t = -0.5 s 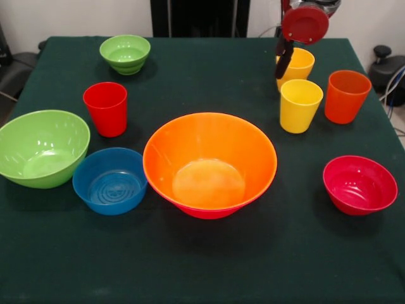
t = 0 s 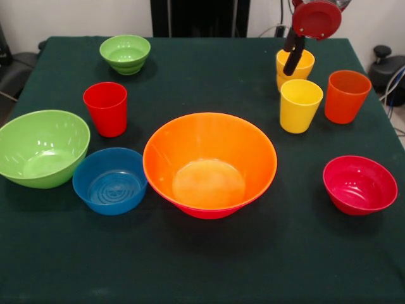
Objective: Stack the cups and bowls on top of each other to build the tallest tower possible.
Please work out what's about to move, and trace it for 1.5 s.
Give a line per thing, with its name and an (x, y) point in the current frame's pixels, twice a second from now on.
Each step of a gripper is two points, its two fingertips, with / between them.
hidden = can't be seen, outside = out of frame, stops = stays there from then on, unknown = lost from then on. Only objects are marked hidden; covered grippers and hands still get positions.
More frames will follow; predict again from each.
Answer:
robot gripper: (287, 74)/(287, 50) (294, 82)/(292, 58) (284, 92)/(283, 66) (288, 101)/(289, 74)

